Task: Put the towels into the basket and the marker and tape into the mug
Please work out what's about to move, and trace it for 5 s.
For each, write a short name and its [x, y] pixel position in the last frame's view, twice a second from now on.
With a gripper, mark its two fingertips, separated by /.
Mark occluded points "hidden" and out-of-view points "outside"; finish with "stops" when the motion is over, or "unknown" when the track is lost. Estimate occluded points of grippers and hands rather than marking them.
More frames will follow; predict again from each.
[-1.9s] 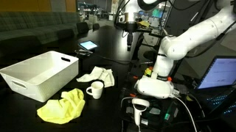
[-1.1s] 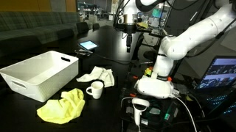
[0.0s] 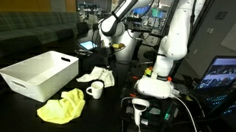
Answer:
white towel: [98, 76] [98, 76] [98, 76] [98, 76] [98, 76] [98, 76] [98, 76] [98, 76] [96, 75] [95, 74] [95, 65]
gripper: [115, 68]/[111, 71] [115, 77]/[109, 80] [114, 81]/[107, 84] [113, 81]/[105, 84] [115, 79]/[107, 82] [113, 80]/[105, 83] [113, 82]/[105, 86] [110, 83]/[106, 85] [107, 80]/[107, 81] [106, 73]/[105, 73] [102, 58]/[101, 58]

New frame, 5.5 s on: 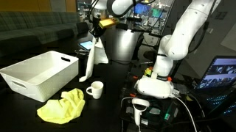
white towel: [95, 56] [92, 43] [84, 37] [82, 37] [79, 36] [64, 32] [52, 32] [46, 47] [44, 61] [44, 74] [44, 77]
gripper: [98, 40]/[97, 41] [92, 19]/[91, 19] [87, 11]/[86, 11] [83, 10]/[82, 10] [80, 10]/[79, 10] [62, 3]/[61, 3] outside [41, 8]/[39, 8] [53, 16]/[41, 15] [67, 24]/[53, 24] [79, 37]/[68, 39]

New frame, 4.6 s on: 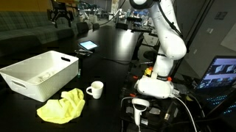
gripper: [70, 27]/[57, 28] [81, 40]/[71, 41] [91, 54]/[81, 55] [99, 66]/[89, 67] [96, 69]/[86, 68] [93, 69]/[83, 68] [91, 71]/[81, 70] [90, 71]/[80, 70] [89, 70]/[79, 70] [87, 70]/[76, 70] [86, 72]/[76, 72]

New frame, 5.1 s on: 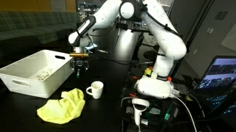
green marker: [78, 73] [78, 73] [78, 73] [78, 73] [78, 73] [78, 73] [79, 73] [80, 73] [82, 73] [83, 73] [87, 72]
gripper: [86, 72]/[76, 72] [87, 74]/[77, 74] [87, 73]/[77, 73] [87, 74]/[77, 74] [87, 74]/[77, 74] [87, 74]/[77, 74] [85, 74]/[78, 74] [84, 75]/[79, 75] [84, 75]/[81, 75] [85, 75]/[83, 75] [90, 75]/[87, 75]

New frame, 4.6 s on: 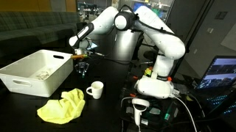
green marker: [83, 73] [88, 72] [93, 71] [96, 71] [99, 71] [102, 71] [103, 74] [104, 72] [103, 72] [101, 76] [100, 78]
gripper: [86, 75]/[83, 75] [91, 74]/[88, 75] [95, 72]/[93, 73] [100, 72]/[97, 73] [105, 70]/[103, 71] [105, 71]/[103, 72] [105, 75]/[103, 76] [107, 72]/[105, 73] [107, 72]/[105, 73] [104, 76]/[101, 77] [103, 78]/[100, 79]

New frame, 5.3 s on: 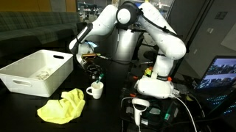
green marker: [100, 79] [100, 80] [97, 91] stops
gripper: [103, 79]/[100, 80] [103, 80]/[100, 80] [104, 79]/[98, 81] [105, 76]/[94, 80] [102, 68]/[91, 70] [95, 62]/[85, 66] [79, 67]/[68, 71] [73, 73]/[62, 79] [79, 78]/[71, 86] [78, 79]/[72, 89] [78, 82]/[75, 91]

